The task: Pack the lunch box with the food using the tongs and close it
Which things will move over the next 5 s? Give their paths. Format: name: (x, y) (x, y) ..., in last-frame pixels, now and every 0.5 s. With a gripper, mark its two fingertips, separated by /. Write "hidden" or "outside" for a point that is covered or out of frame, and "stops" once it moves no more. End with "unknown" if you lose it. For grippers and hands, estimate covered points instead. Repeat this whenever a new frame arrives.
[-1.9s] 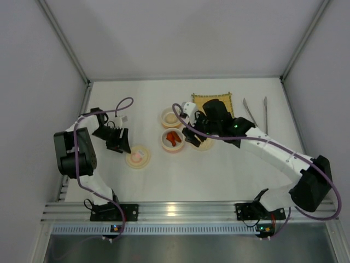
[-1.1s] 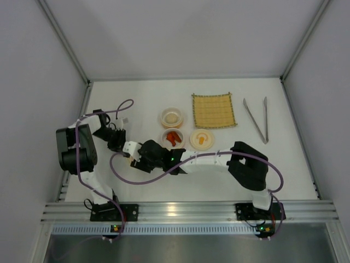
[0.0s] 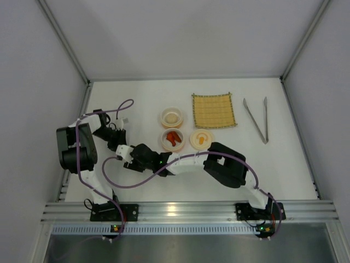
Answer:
robot's left gripper: (127, 154)/(129, 154) (127, 154)/(129, 154) (127, 154)/(129, 154) (127, 155)/(129, 155) (126, 155)/(129, 156) (118, 133)/(128, 142) (137, 143)/(134, 159) (142, 148)/(138, 159) (140, 158)/(137, 164) (139, 156)/(138, 161) (139, 151)/(138, 158)
robot's right gripper: (133, 164)/(136, 155) (132, 159)/(134, 155) (133, 157)/(134, 154) (142, 135)/(144, 132) (140, 141)/(149, 126) (186, 118)/(198, 105) (221, 117)/(236, 108) (221, 123)/(235, 114) stops

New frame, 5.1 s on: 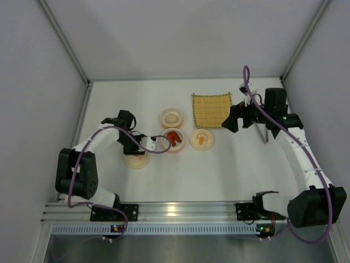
cream lid with pink handle: (137, 157) (137, 157) (137, 157) (140, 146) (155, 125) (167, 132) (171, 136) (172, 135) (172, 137) stops
robot's left gripper: (139, 149)/(138, 156) (139, 151)/(137, 156) (138, 155)/(137, 159) (138, 141)/(138, 141) (160, 125)/(161, 125) (167, 128)/(168, 128) (169, 131)/(169, 131) (170, 131)/(171, 131) (171, 133)/(172, 133) stops
robot's right gripper: (222, 124)/(236, 115) (222, 124)/(236, 116) (222, 124)/(236, 116) (224, 125)/(238, 116) (235, 125)/(251, 119) (240, 128)/(255, 123) (239, 129)/(255, 124) (239, 130)/(254, 126) stops

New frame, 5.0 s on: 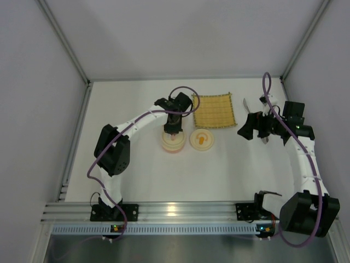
cream lid with pink handle: (173, 139) (173, 139) (172, 139) (172, 139) (175, 142) (171, 144) (159, 143) (147, 141) (141, 153) (141, 156) (141, 156)
pink bowl with red food: (173, 140) (173, 140) (172, 140) (172, 141) (175, 144) (171, 145) (159, 144) (147, 143) (142, 154) (141, 158) (141, 158)
robot's left gripper: (173, 133)/(173, 133) (172, 135)/(172, 135) (171, 135)/(172, 135) (172, 136)/(172, 136) (176, 139)/(176, 140) (173, 143)/(173, 143) (158, 141)/(158, 141) (144, 139)/(144, 139) (141, 147)/(142, 152) (140, 152)/(141, 156) (141, 153)/(142, 158)

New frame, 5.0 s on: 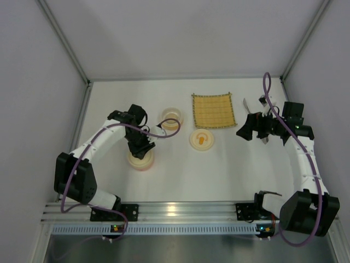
cream lid with orange handle: (202, 140) (202, 140) (202, 140) (202, 140) (202, 140) (202, 140) (202, 140) (201, 144) (200, 150) (200, 156) (200, 157)
robot's left gripper: (141, 154)/(142, 159) (142, 159)/(143, 162) (144, 162)/(147, 167) (166, 132)/(169, 135) (188, 136)/(189, 136) (190, 134)/(191, 134) (191, 133)/(194, 134) (191, 138)/(192, 139) (190, 147)/(190, 147) (190, 149)/(191, 150) (190, 150)/(190, 150)
robot's right gripper: (237, 133)/(251, 128) (237, 132)/(251, 128) (237, 132)/(252, 128) (221, 136)/(232, 131) (222, 134)/(232, 129) (222, 133)/(232, 129) (222, 134)/(233, 128) (221, 141)/(229, 137) (207, 148)/(213, 144) (203, 151)/(209, 147) (200, 149)/(205, 146)

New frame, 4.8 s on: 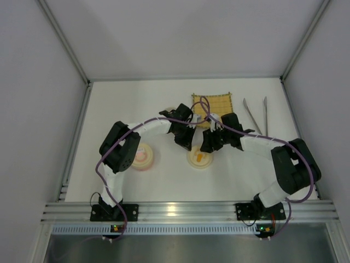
robot's left gripper: (190, 150)/(190, 150) (190, 150)/(190, 151) (190, 151)/(191, 151) (190, 151)/(191, 152) (190, 151)/(191, 152) (190, 151)/(191, 152) (189, 153)/(190, 153) (189, 153)/(190, 153) (189, 153)/(190, 153) (181, 153)/(189, 156) (169, 132)/(178, 136)
robot's right gripper: (201, 150)/(206, 146) (199, 151)/(203, 148) (197, 153)/(200, 151) (198, 153)/(201, 150) (201, 151)/(205, 147) (198, 152)/(202, 150) (198, 156)/(200, 154) (197, 160)/(199, 159) (201, 161)/(204, 158) (203, 157)/(207, 152) (203, 157)/(209, 148)

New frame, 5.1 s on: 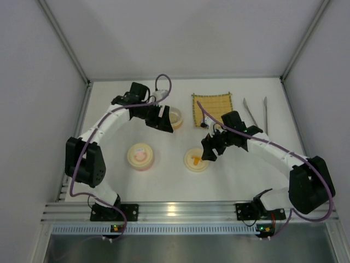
cream lid with orange handle: (197, 160) (197, 160) (197, 160) (195, 157) (186, 134) (174, 114) (171, 112) (170, 113) (171, 113) (174, 112) (173, 116)
robot's left gripper: (164, 129)/(174, 132) (145, 131)/(153, 131) (141, 130)/(148, 129) (141, 130)/(148, 129) (137, 127)/(144, 126) (138, 116)/(145, 114) stops
robot's right gripper: (202, 158)/(208, 149) (192, 158)/(197, 149) (196, 160)/(198, 154) (197, 158)/(197, 157) (183, 124)/(183, 124) (176, 109)/(176, 108) (170, 110)/(170, 110) (170, 111)/(170, 110) (171, 110)/(172, 110) (175, 109)/(175, 109) (173, 112)/(173, 112)

